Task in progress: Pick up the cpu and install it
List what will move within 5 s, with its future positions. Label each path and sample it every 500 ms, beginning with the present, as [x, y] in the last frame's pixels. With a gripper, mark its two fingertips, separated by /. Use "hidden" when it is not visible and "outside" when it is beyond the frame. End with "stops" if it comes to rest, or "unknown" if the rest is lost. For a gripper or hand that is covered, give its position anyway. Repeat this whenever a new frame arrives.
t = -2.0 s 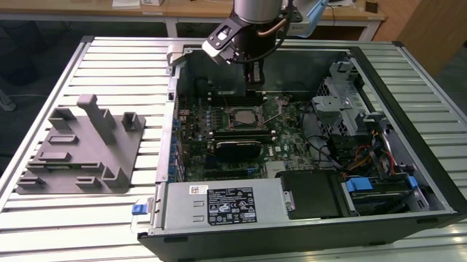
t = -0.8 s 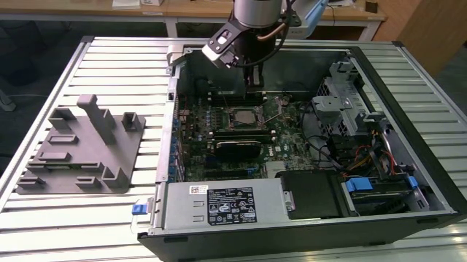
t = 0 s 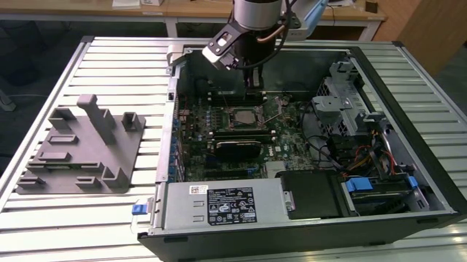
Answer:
gripper: [249, 99]/[249, 99] [249, 100]/[249, 100] [249, 101]/[249, 101] [249, 103]/[249, 102] [249, 104]/[249, 104] [248, 105]/[248, 105] [248, 106]/[248, 106] [248, 108]/[248, 107] stops

